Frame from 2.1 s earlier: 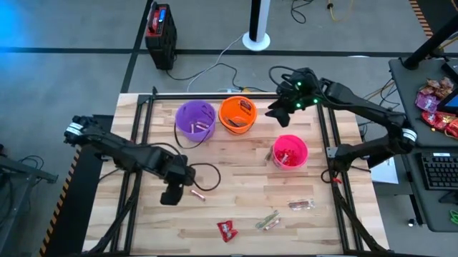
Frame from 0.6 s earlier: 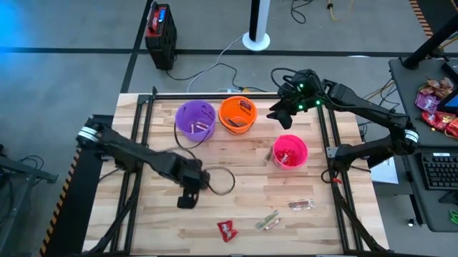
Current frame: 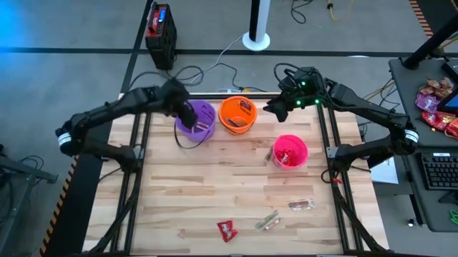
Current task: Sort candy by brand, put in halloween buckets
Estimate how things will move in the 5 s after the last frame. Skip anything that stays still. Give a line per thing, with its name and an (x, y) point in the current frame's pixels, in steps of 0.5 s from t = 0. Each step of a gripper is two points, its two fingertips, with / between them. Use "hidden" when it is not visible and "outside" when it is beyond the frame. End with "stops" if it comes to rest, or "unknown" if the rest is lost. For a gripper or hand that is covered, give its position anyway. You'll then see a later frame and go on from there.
green candy in clear wrapper: (267, 220) (267, 220) (267, 220) (267, 220) hidden hidden (266, 219) (265, 218) (266, 218) hidden (248, 131)
robot's left gripper: (190, 111)/(191, 112) (191, 111)/(194, 114) (193, 99)/(198, 104) (192, 90)/(196, 96) stops
robot's right gripper: (264, 108)/(267, 103) (264, 115)/(267, 112) (276, 162)/(278, 155) (280, 205)/(278, 196) (275, 220)/(271, 212) (273, 215)/(271, 208) (270, 212)/(268, 206) (270, 215)/(267, 208) (268, 211)/(267, 209) (262, 200)/(262, 200) (242, 138)/(242, 138)

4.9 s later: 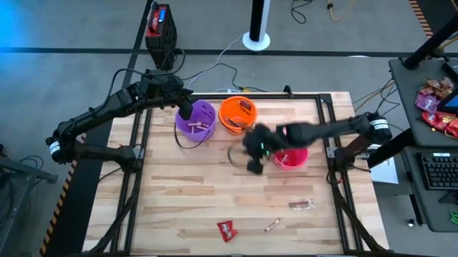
green candy in clear wrapper: (248, 131) hidden hidden (236, 120) (236, 120) (236, 120) (236, 120) (236, 120) (236, 120) hidden hidden
red candy packet: (227, 231) (227, 231) (227, 231) (227, 231) (227, 231) (227, 231) (227, 230) (227, 228) (232, 162) (244, 126) (255, 122)
robot's left gripper: (194, 93)/(198, 98) (196, 98)/(201, 102) (203, 117)/(207, 122) (209, 145)/(210, 151) (215, 195)/(214, 203) (224, 217)/(224, 224) (226, 222)/(224, 229) (225, 224)/(225, 225) (227, 164)/(227, 164) (239, 125)/(239, 125) (246, 121)/(247, 122)
robot's right gripper: (244, 153)/(244, 153) (243, 114)/(243, 114) (243, 115)/(244, 113) (246, 109)/(247, 106) (256, 101)/(258, 97) (257, 104)/(260, 99) (257, 104)/(260, 98) (257, 105)/(260, 99) (266, 128)/(266, 123) (254, 125)/(254, 120) (252, 125)/(252, 124)

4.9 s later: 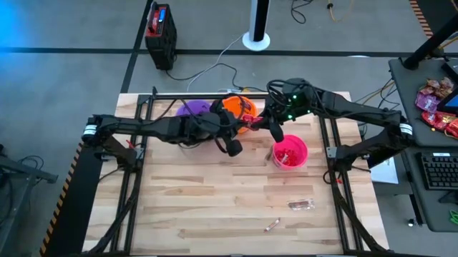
red candy packet: (251, 122) (271, 121) (279, 136) (285, 143) (287, 146) (286, 152) (286, 156) (286, 156) (286, 156) (286, 156) hidden
brown candy in clear wrapper: (301, 205) (301, 205) (301, 205) (301, 205) (301, 205) (301, 205) (301, 205) (301, 205) hidden hidden (265, 166)
robot's left gripper: (246, 122)/(246, 122) (232, 113)/(234, 119) (216, 84)/(216, 88) (205, 70)/(206, 74) (205, 68)/(205, 72) (209, 84)/(210, 87) (217, 114)/(217, 118) (208, 126)/(207, 130) (201, 132)/(200, 136) stops
robot's right gripper: (252, 126)/(251, 123) (272, 124)/(272, 124) (288, 140)/(288, 140) (285, 143)/(285, 143) (288, 143)/(289, 142) (286, 140)/(291, 135) (294, 170)/(295, 164) (296, 205)/(294, 197) (298, 208)/(298, 201) (298, 205)/(298, 203) (276, 190)/(276, 190)

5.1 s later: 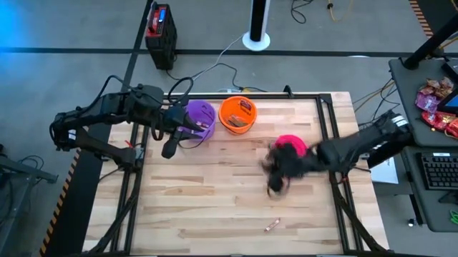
brown candy in clear wrapper: (265, 166) (245, 99) (240, 105) (238, 112) (237, 119) stops
pink candy roll: (272, 224) (272, 224) (272, 224) (272, 224) (272, 224) (272, 224) (272, 224) hidden (277, 229) (281, 228) (283, 223)
robot's left gripper: (203, 132)/(202, 136) (205, 142)/(204, 147) (214, 156)/(215, 160) (251, 190)/(252, 194) (264, 213)/(264, 218) (268, 216)/(267, 229) (270, 223)/(269, 235) (272, 226)/(271, 238) (275, 226)/(274, 239) (279, 225)/(278, 237) (278, 217)/(277, 229)
robot's right gripper: (265, 171)/(265, 171) (245, 97)/(245, 97) (236, 102)/(240, 99) (263, 104)/(266, 98) (272, 99)/(275, 92) (267, 100)/(270, 94) (268, 97)/(272, 90) (271, 99)/(275, 93) stops

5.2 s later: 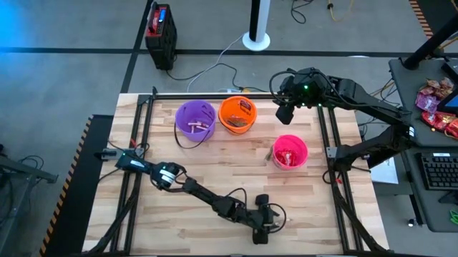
pink candy roll: (283, 221) (278, 221) (275, 214) (261, 197) (221, 152) (197, 117) (200, 123) (201, 128) stops
robot's left gripper: (278, 213)/(278, 223) (278, 217)/(278, 220) (272, 213)/(272, 214) (261, 200)/(261, 201) (223, 150)/(223, 151) (193, 122)/(194, 122) (189, 123)/(190, 125) (187, 120)/(191, 125) (196, 109)/(200, 116) (190, 92)/(194, 100) (183, 93)/(187, 101)
robot's right gripper: (273, 101)/(277, 94) (274, 102)/(277, 95) (273, 101)/(277, 94) (274, 100)/(278, 93) (276, 100)/(280, 93) (269, 101)/(274, 95) (273, 123)/(277, 118) (272, 123)/(276, 121) (266, 146)/(267, 145) (262, 167)/(261, 163) (261, 167)/(258, 160)

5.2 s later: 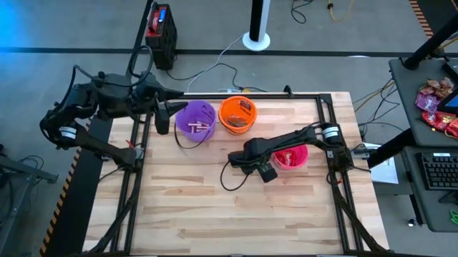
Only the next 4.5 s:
robot's left gripper: (184, 94)/(188, 102) (184, 94)/(187, 102) (184, 94)/(188, 102) (184, 92)/(188, 100) (186, 95)/(191, 103) (189, 96)/(193, 104) (186, 90)/(191, 99) (188, 94)/(194, 102) (183, 107)/(185, 116) (162, 114)/(164, 123)
robot's right gripper: (264, 167)/(260, 160) (270, 163)/(266, 156) (271, 164)/(269, 159) (250, 162)/(250, 162) (229, 117)/(229, 116) (233, 102)/(233, 102) (234, 101)/(234, 101) (232, 105)/(235, 102) (255, 112)/(256, 108) (272, 136)/(271, 131)

